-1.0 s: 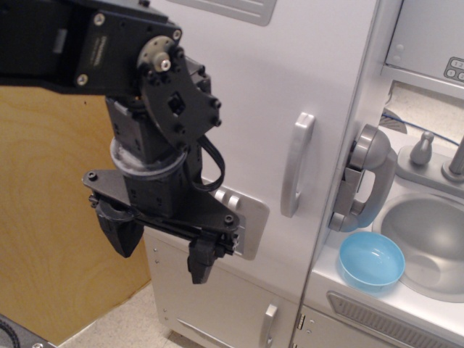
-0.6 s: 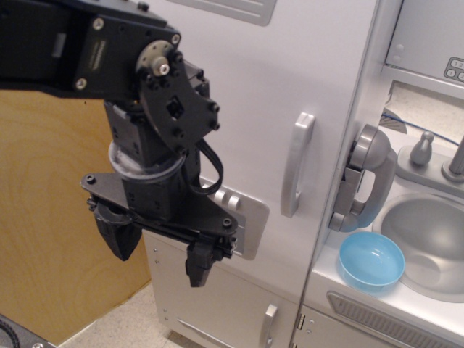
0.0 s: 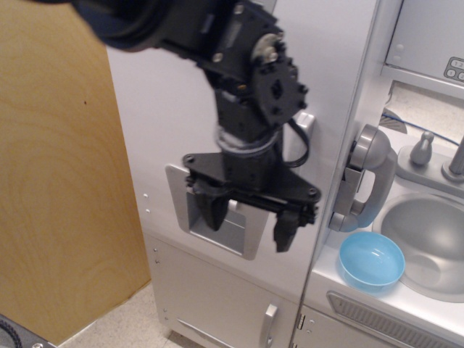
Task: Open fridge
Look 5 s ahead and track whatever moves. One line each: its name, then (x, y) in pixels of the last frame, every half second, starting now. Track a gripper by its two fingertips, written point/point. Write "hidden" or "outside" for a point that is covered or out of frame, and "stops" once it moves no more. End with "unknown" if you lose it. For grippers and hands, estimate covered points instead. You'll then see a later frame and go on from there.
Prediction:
white upper fridge door: (232, 127) (232, 127) (232, 127) (232, 127) (232, 127) (216, 138) (213, 141) (213, 141) (213, 141) (212, 141) (175, 158)
black robot gripper: (215, 230)/(281, 252) (247, 213)/(312, 231) (265, 185)/(328, 201) (271, 179)/(325, 194) (279, 181)/(302, 186) (241, 208)/(273, 218) (223, 240)/(286, 277) (315, 279)/(375, 327) (370, 275)/(431, 317) (321, 251)/(380, 286) (251, 257)/(310, 292)

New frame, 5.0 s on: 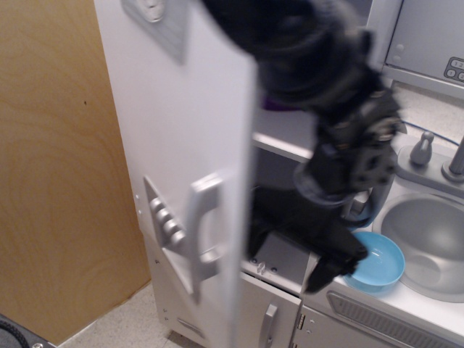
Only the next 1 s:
white upper fridge door: (175, 158) (92, 162) (57, 156)
black robot gripper: (251, 257)/(310, 292) (162, 265)/(223, 298) (94, 254)/(152, 283)

